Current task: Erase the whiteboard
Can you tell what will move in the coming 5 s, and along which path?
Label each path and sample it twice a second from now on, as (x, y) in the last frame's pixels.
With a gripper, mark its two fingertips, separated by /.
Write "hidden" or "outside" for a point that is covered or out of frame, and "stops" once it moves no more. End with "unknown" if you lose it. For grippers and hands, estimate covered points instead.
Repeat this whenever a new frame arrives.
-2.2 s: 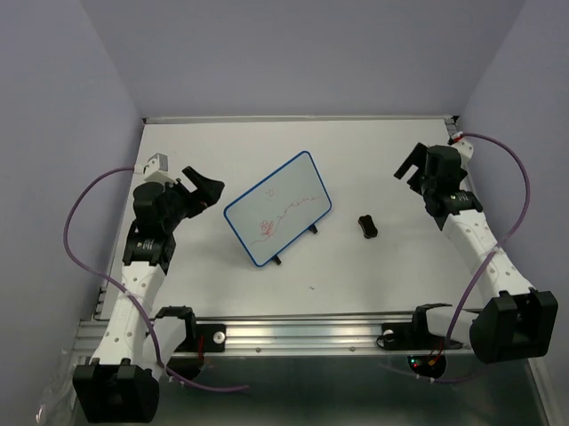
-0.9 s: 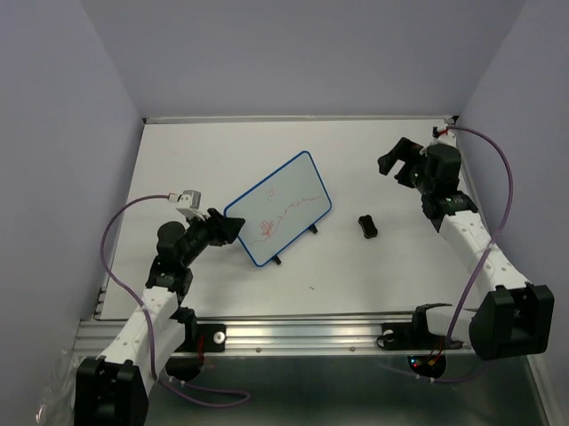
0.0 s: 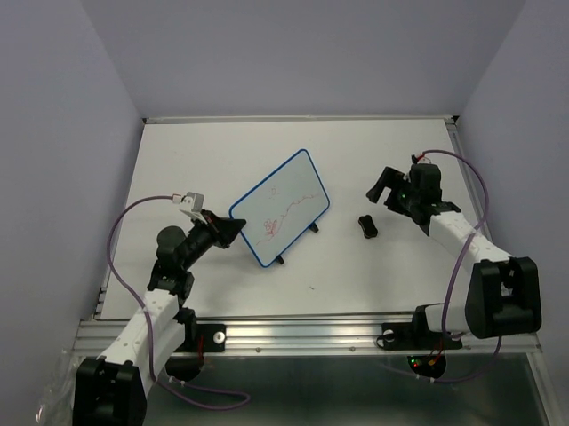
black eraser: (368, 226) (368, 226) (369, 226) (361, 222) (321, 206) (282, 196) (272, 194) (274, 191) (274, 200) (272, 208) (276, 193)
robot's right gripper: (366, 193)/(389, 202) (359, 219)/(382, 223) (362, 221)/(376, 223) (362, 221)/(372, 222) (314, 205)/(321, 201) (273, 195)/(279, 188) (266, 197)/(271, 189) (272, 186)/(279, 180) (266, 201)/(271, 194) (267, 210)/(273, 202) (278, 185)/(286, 179)

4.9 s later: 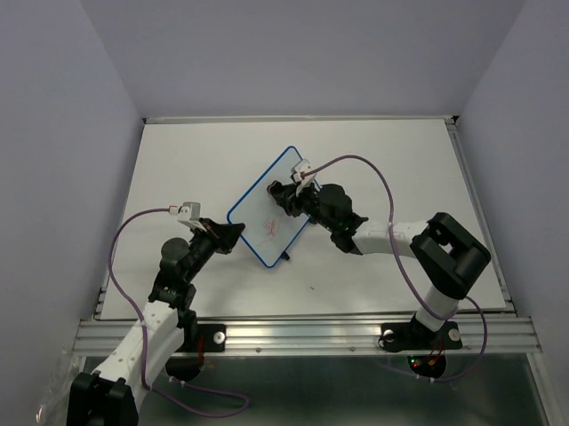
black eraser: (277, 193) (273, 193) (269, 196) (272, 191) (271, 191) (270, 190) (270, 194) (269, 200) (268, 191) (271, 183) (272, 195)
robot's right gripper: (275, 191)/(282, 184) (268, 194)/(274, 187) (266, 194)/(273, 187) (269, 189)/(276, 183) (265, 192)/(271, 185) (263, 193)/(271, 185) (265, 197)/(271, 189) (264, 204)/(270, 196) (263, 189)/(270, 183) (267, 177)/(273, 171) (267, 196)/(272, 189)

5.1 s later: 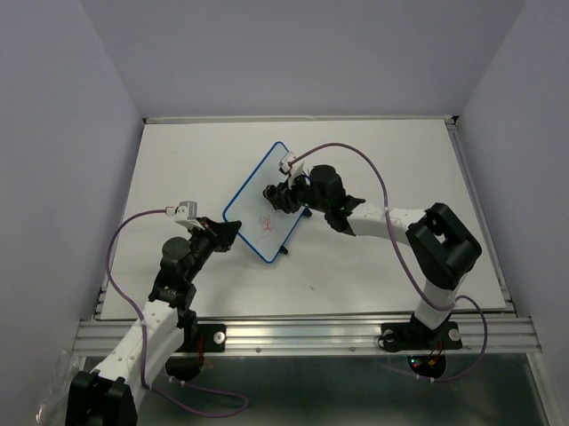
black eraser: (272, 197) (272, 193) (273, 193) (270, 209) (264, 234) (265, 251) (272, 235) (272, 210) (264, 221) (266, 220) (274, 212)
robot's right gripper: (267, 200)/(273, 193) (269, 195)/(274, 188) (268, 182)/(274, 175) (263, 212)/(267, 204) (253, 258)/(254, 249) (265, 249)/(268, 241) (265, 239)/(268, 231) (268, 204)/(274, 198) (255, 231)/(258, 222) (258, 223)/(262, 216) (284, 199)/(290, 194)

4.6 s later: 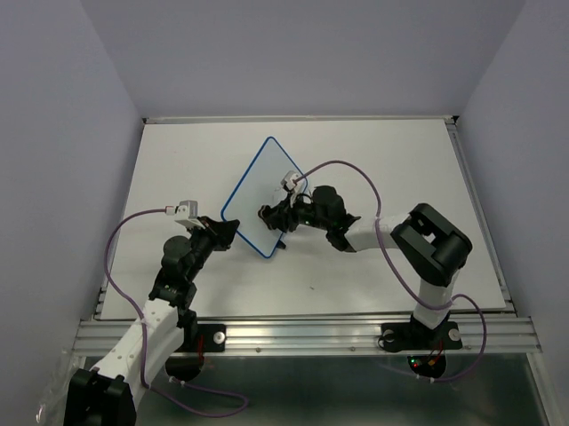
black eraser: (269, 217) (275, 210) (275, 210) (261, 225) (268, 228) (270, 215) (265, 196) (272, 183) (284, 177) (287, 175) (289, 175)
robot's right gripper: (265, 215)/(269, 209) (282, 201)/(288, 196) (265, 213)/(270, 206) (252, 230)/(255, 222) (270, 227)/(274, 221) (267, 215)/(273, 209) (262, 192)/(268, 187) (267, 179)/(274, 174) (281, 173)/(287, 170) (284, 169)/(291, 166) (286, 171)/(292, 167)

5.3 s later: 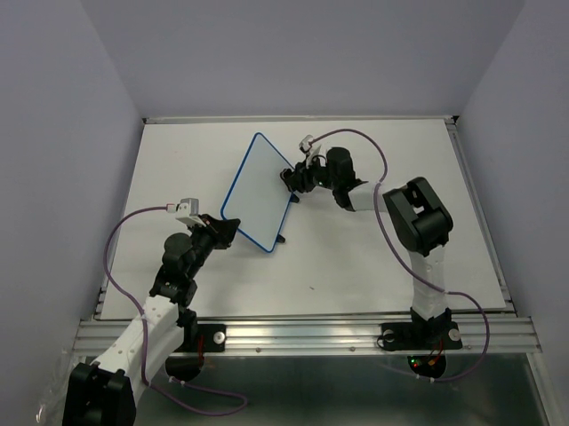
black eraser: (288, 180) (282, 190) (265, 205) (254, 217) (273, 200) (288, 181) (290, 167) (291, 164) (293, 172) (293, 175) (290, 170)
robot's right gripper: (282, 181)/(287, 175) (276, 193)/(279, 186) (258, 210)/(260, 202) (250, 223)/(250, 214) (252, 216)/(254, 208) (287, 178)/(292, 174) (286, 167)/(292, 163) (285, 166)/(290, 161) (288, 171)/(293, 167) (287, 175)/(292, 170) (286, 168)/(291, 164)

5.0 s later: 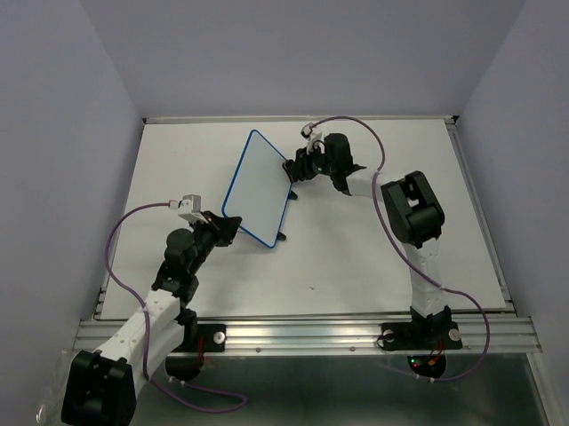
black eraser: (290, 170) (293, 167) (291, 171) (288, 170) (285, 164) (281, 174) (276, 185) (280, 175) (299, 166) (307, 159) (319, 149)
robot's left gripper: (237, 218)/(239, 218) (238, 218)/(239, 218) (238, 218)/(239, 218) (238, 218)/(239, 218) (238, 218)/(239, 218) (238, 218)/(239, 218) (238, 218)/(239, 218) (238, 218)/(239, 218) (238, 218)/(240, 218) (233, 224)/(245, 222) (217, 224)/(240, 218)
robot's right gripper: (286, 168)/(291, 164) (286, 166)/(292, 162) (285, 172)/(290, 166) (282, 169)/(288, 164) (280, 162)/(286, 157) (276, 176)/(279, 170) (270, 188)/(272, 181) (277, 173)/(281, 168) (294, 163)/(300, 159) (300, 155)/(307, 152) (318, 146)/(326, 143)

